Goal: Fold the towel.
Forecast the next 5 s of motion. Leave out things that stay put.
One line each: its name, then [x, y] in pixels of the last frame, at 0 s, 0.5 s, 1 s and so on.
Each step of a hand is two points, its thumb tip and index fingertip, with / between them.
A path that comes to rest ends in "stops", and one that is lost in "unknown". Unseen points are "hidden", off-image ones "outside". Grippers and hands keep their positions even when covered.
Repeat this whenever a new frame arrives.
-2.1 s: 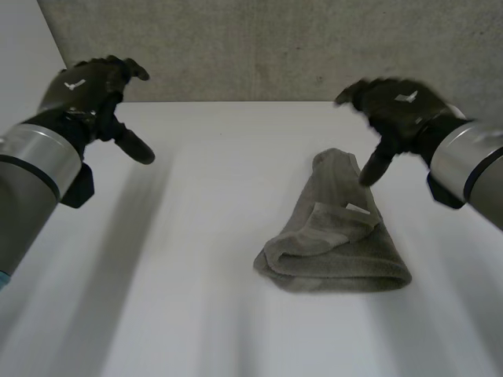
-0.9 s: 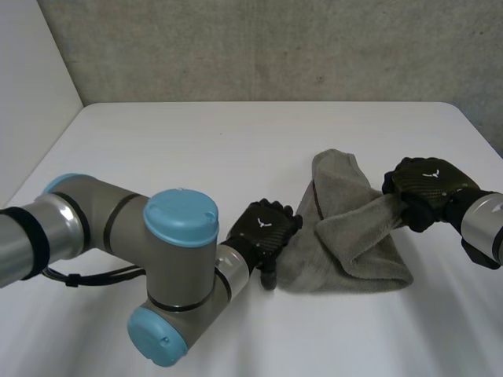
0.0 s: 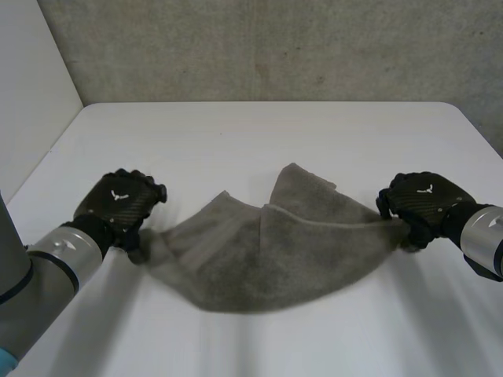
gray towel: [271, 248] [264, 250] [264, 250] [266, 251] [266, 251] [261, 239] [246, 172] [250, 161] [255, 203] [254, 210] [253, 220]
left hand: [138, 258]/[163, 199] [191, 216]/[225, 154] [253, 250]/[282, 206] [239, 237]/[264, 209] [202, 254]/[227, 219] [166, 236]/[188, 200] [131, 153]/[146, 117] [122, 190]/[135, 154] [129, 240]/[143, 209] [117, 236]/[132, 206] [108, 232]/[123, 201]
right hand: [409, 247]/[385, 217] [407, 265]/[362, 196] [400, 280]/[357, 214] [396, 282]/[355, 220] [390, 278]/[358, 229] [389, 232]/[364, 199] [373, 151]/[347, 117] [367, 196]/[339, 158] [375, 246]/[365, 219] [377, 259]/[368, 233] [371, 286]/[345, 250]

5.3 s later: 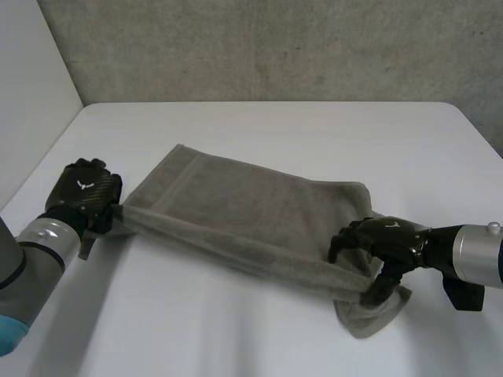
gray towel: [251, 226] [249, 229] [243, 223] [238, 220] [233, 220] [236, 204] [241, 185] [246, 177] [251, 193] [253, 199] [255, 204]
left hand: [102, 230]/[117, 198] [88, 224]/[103, 194] [85, 220]/[100, 190] [80, 211]/[96, 179] [74, 200]/[91, 165] [92, 199]/[108, 167] [116, 201]/[131, 171] [120, 210]/[135, 179] [117, 226]/[134, 192] [119, 234]/[136, 200] [113, 234]/[131, 200]
right hand: [367, 302]/[331, 260] [359, 310]/[319, 262] [354, 264]/[331, 237] [377, 231]/[353, 213] [407, 206]/[377, 191] [400, 201]/[371, 182] [384, 201]/[357, 178] [383, 211]/[359, 186] [387, 243]/[365, 207] [380, 255]/[355, 227] [396, 244]/[369, 220]

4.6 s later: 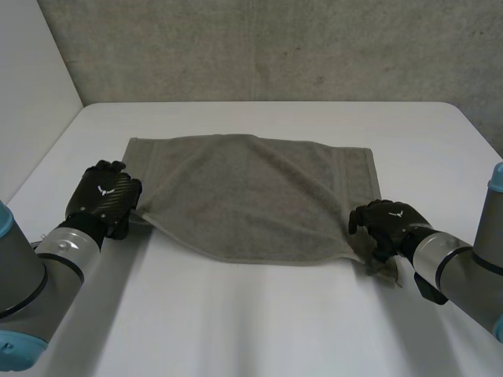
gray towel: [254, 200] [256, 205] [258, 210] [259, 215] [260, 211] [260, 207] [261, 203] [261, 203] [279, 206] [301, 211] [284, 215]
left hand: [119, 236]/[136, 202] [112, 233]/[130, 200] [104, 231]/[124, 198] [96, 229]/[118, 196] [106, 217]/[125, 179] [115, 206]/[133, 162] [125, 194]/[141, 145] [124, 227]/[135, 165] [122, 234]/[132, 169] [121, 235]/[129, 169] [135, 215]/[146, 149]
right hand: [379, 256]/[352, 231] [400, 241]/[373, 217] [421, 226]/[393, 203] [442, 211]/[414, 189] [422, 194]/[397, 160] [402, 177]/[381, 130] [383, 159]/[364, 101] [400, 222]/[384, 188] [383, 199]/[362, 167] [357, 156]/[329, 120] [281, 198]/[247, 154]

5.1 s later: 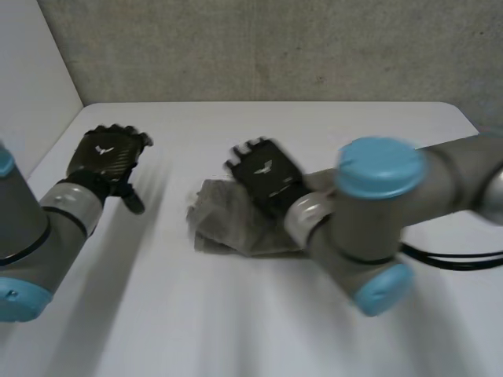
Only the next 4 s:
gray towel: [279, 216] [284, 218] [297, 222] [291, 230] [285, 239] [282, 244] stops
left hand: [139, 210]/[150, 144] [199, 217]/[215, 149] [198, 230]/[213, 165] [205, 215]/[218, 148] [211, 201]/[223, 130] [231, 221]/[242, 152] [238, 258]/[251, 195] [214, 209]/[223, 138] [185, 148]/[185, 66]
right hand: [263, 210]/[228, 165] [361, 247]/[332, 196] [380, 250]/[367, 225] [352, 251]/[333, 206] [323, 252]/[298, 187] [317, 259]/[299, 188] [317, 268]/[307, 205] [342, 214]/[333, 140] [367, 148]/[363, 63]

